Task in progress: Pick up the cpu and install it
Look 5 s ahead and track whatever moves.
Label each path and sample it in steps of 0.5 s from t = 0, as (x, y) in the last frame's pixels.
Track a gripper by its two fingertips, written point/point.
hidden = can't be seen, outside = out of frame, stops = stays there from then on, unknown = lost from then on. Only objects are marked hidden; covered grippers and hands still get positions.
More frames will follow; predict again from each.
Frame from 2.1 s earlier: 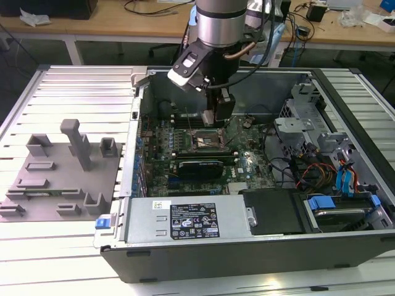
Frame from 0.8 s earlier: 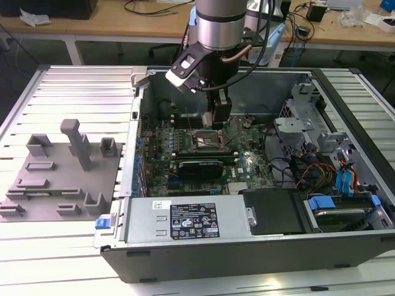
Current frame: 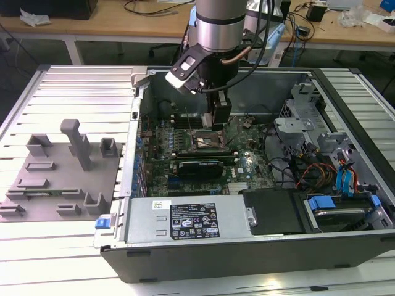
silver square CPU: (213, 121) (213, 121) (212, 121) (212, 122) (212, 122) (212, 123) (212, 124) (212, 125) (212, 127) stops
gripper: (216, 130)/(213, 116) (216, 130)/(212, 116) (216, 131)/(212, 117) (215, 131)/(212, 117) (215, 131)/(212, 117) (215, 131)/(212, 117) (215, 133)/(212, 119) (215, 135)/(211, 121) stops

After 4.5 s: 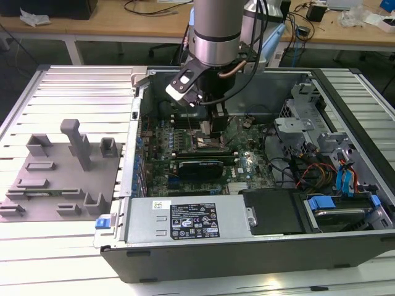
gripper: (214, 137)/(211, 123) (214, 137)/(210, 124) (213, 138)/(210, 125) (213, 140)/(210, 126) (213, 140)/(209, 127) (213, 142)/(209, 128) stops

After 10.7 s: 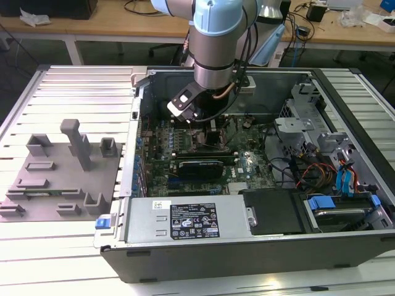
gripper: (209, 148)/(207, 135) (210, 148)/(208, 135) (210, 148)/(208, 135) (210, 149)/(208, 134) (210, 146)/(208, 131) (211, 142)/(208, 127) (211, 141)/(209, 126) (211, 139)/(209, 130) (210, 135)/(210, 134) stops

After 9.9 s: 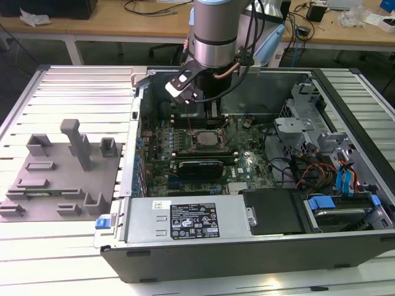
gripper: (210, 129)/(210, 129) (210, 129)/(210, 128) (210, 128)/(210, 128) (210, 127)/(210, 127) (210, 125)/(210, 125) (211, 124)/(211, 124) (211, 124)/(211, 123) (211, 121)/(211, 121) (214, 119)/(214, 119) stops

